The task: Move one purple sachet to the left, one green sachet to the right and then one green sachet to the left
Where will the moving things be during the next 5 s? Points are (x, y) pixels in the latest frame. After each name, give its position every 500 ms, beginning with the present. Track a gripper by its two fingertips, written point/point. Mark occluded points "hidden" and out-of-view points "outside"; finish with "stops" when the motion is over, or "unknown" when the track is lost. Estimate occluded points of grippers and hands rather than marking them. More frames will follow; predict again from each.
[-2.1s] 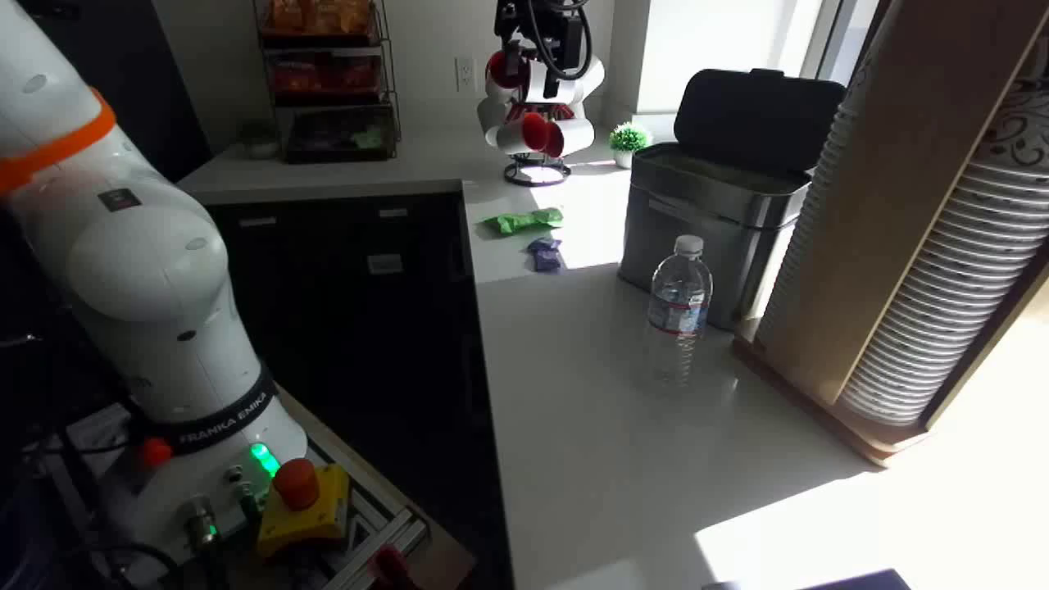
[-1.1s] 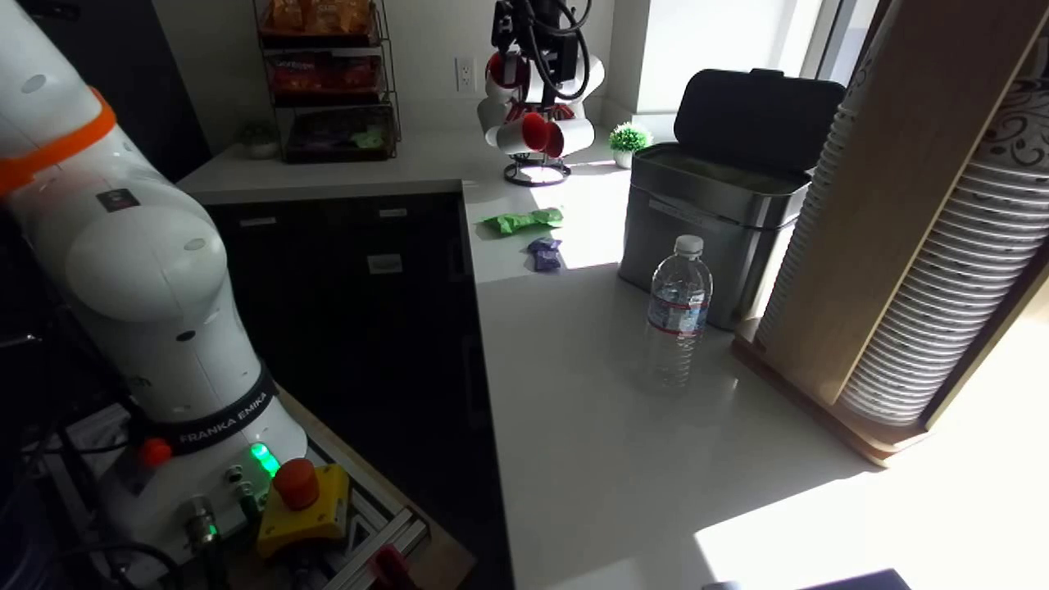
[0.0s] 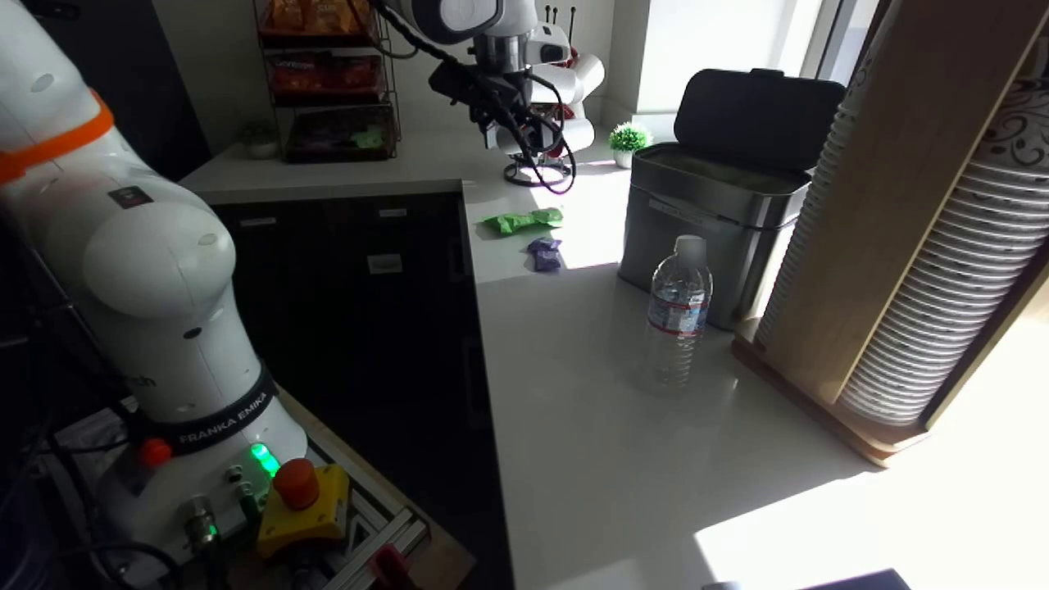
purple sachet: (543, 246) (543, 246) (543, 246) (543, 246) (543, 246) (543, 246) (543, 246) (542, 244) (542, 234) (536, 199) (527, 176)
gripper: (532, 165)/(492, 148) (526, 175)/(487, 161) (532, 178)/(494, 163) (533, 181)/(496, 166) (544, 205)/(510, 187) (554, 229)/(521, 210) (558, 244)/(525, 225) (552, 246)/(533, 234) (553, 236)/(544, 232) (548, 194)/(543, 192) (528, 150)/(523, 149)

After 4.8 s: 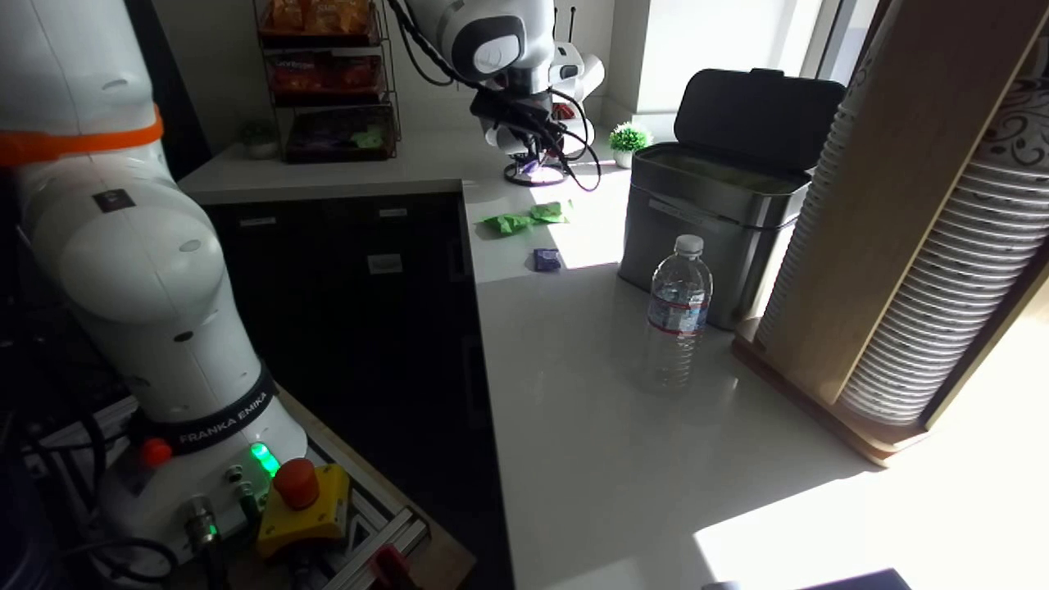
purple sachet: (528, 167) (526, 189) (524, 211) stops
green sachet: (510, 223) (510, 223) (510, 223) (510, 223) (510, 223) (512, 224) (515, 225) (523, 232) (531, 240) stops
gripper: (539, 159)/(533, 158) (515, 152)/(510, 150) (519, 169)/(500, 163) (523, 174)/(488, 163) (517, 190)/(491, 184) (507, 207)/(502, 206) (510, 219)/(510, 219) (522, 228)/(522, 228) (534, 234)/(534, 234) (547, 203)/(547, 203) (555, 187)/(554, 187)

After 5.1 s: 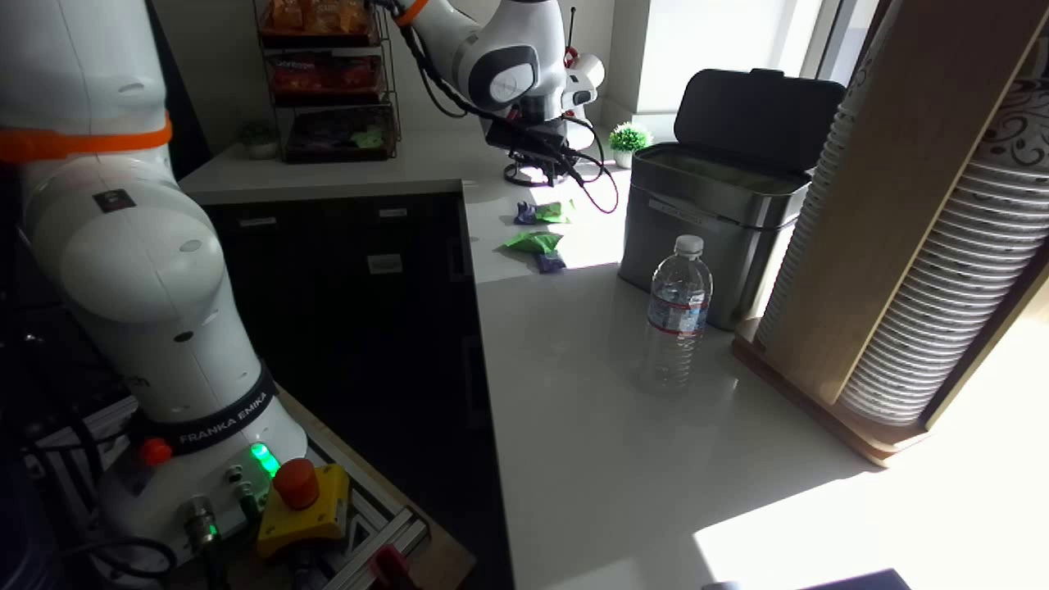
green sachet: (551, 213) (551, 213) (551, 213) (551, 213) (551, 213) (551, 213) (553, 212) (557, 207) (554, 195) (537, 175) (529, 176)
gripper: (553, 185)/(553, 185) (553, 181)/(553, 181) (556, 194)/(555, 194) (569, 199)/(546, 194) (578, 204)/(544, 193) (574, 211)/(543, 197) (569, 214)/(547, 205) (569, 211)/(560, 207) (564, 194)/(558, 192) (544, 168)/(537, 166) (536, 170)/(530, 167)

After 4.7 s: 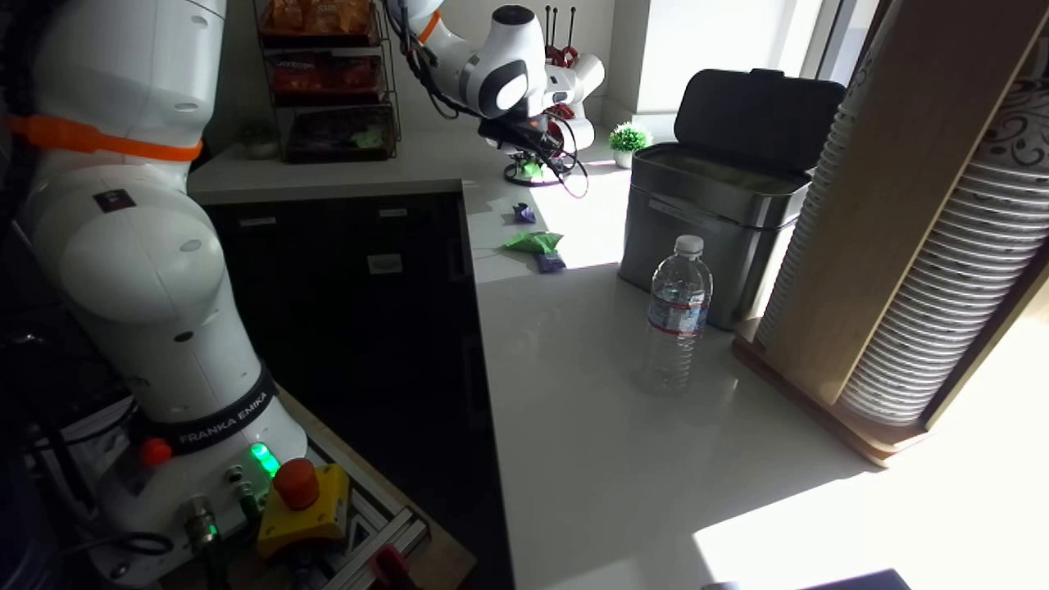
green sachet: (531, 169) (529, 180) (526, 192) stops
gripper: (540, 166)/(533, 164) (534, 173)/(528, 171) (538, 178)/(519, 172) (550, 173)/(520, 163) (548, 176)/(521, 165) (538, 174)/(513, 162) (532, 179)/(508, 166) (539, 188)/(517, 173) (545, 196)/(525, 180) (546, 204)/(529, 186) (548, 207)/(531, 188)

